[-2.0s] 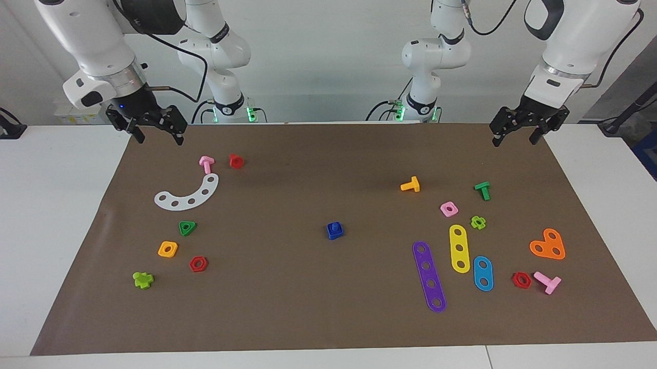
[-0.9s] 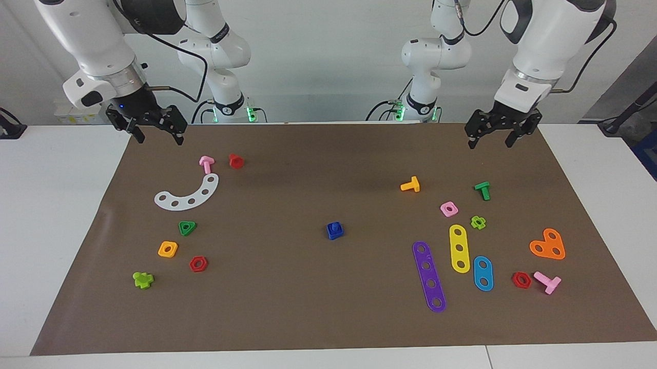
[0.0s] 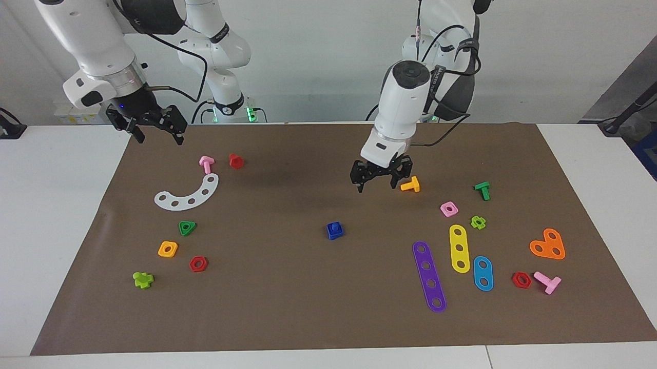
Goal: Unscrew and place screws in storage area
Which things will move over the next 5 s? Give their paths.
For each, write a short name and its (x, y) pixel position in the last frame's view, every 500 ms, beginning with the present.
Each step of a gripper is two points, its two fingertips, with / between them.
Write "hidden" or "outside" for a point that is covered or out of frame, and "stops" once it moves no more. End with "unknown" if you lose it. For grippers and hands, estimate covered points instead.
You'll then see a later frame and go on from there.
blue square nut: (335, 229) (335, 229) (335, 229) (335, 229) (335, 229) (335, 229) (335, 228) (336, 227) (340, 223) (376, 219) (423, 217)
robot's left gripper: (363, 189)/(393, 185) (332, 218)/(361, 213) (325, 228)/(353, 224) (322, 234)/(348, 231) (324, 234)/(347, 231) (326, 232)/(344, 230) (329, 232)/(344, 230) (329, 230)/(343, 228) (329, 225)/(344, 222) (363, 222)/(379, 219) (418, 215)/(433, 216)

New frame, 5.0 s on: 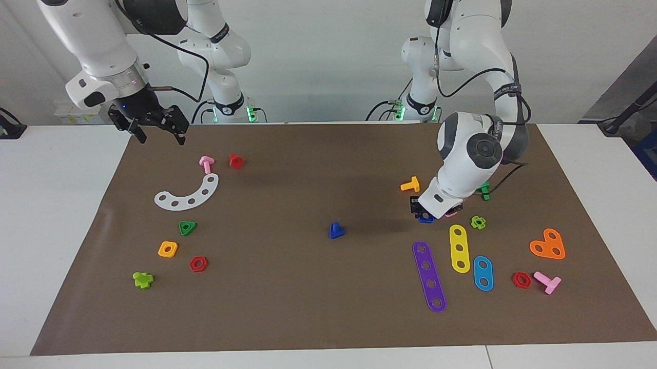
blue triangular-head screw: (336, 231) (336, 231) (336, 231) (336, 231) (336, 231) (336, 231) (336, 231) (336, 231) (336, 231) (335, 231) (304, 228)
robot's left gripper: (418, 215)/(433, 216) (416, 217)/(435, 219) (452, 198)/(482, 198) (506, 158)/(537, 156) (524, 135)/(557, 131) (499, 138)/(533, 134) (493, 146)/(527, 143) (487, 149)/(519, 147) stops
robot's right gripper: (144, 140)/(180, 141) (145, 141)/(181, 143) (180, 158)/(216, 158) (282, 199)/(315, 202) (327, 221)/(357, 221) (324, 227)/(348, 226) (329, 230)/(345, 229) (330, 230)/(341, 229) (329, 231)/(340, 230) (332, 231)/(338, 230) (300, 226)/(306, 226)

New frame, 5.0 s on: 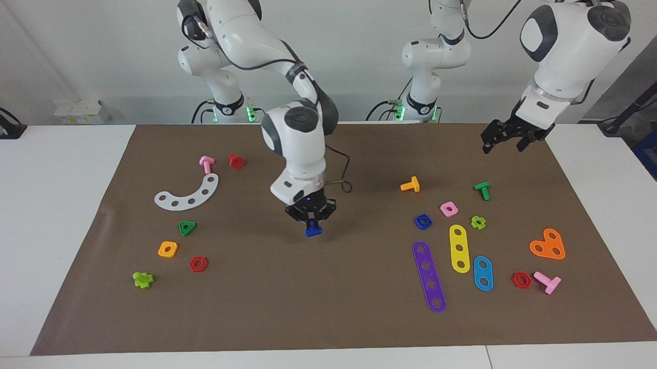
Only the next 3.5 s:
blue triangular-head screw: (313, 229) (215, 219) (201, 219) (213, 225) (218, 228) stops
robot's right gripper: (308, 228)/(314, 227) (196, 215)/(203, 215) (195, 218)/(200, 217) (209, 225)/(215, 225) (200, 224)/(222, 223) (155, 179)/(189, 180) (133, 139)/(171, 141) (137, 142)/(174, 145)

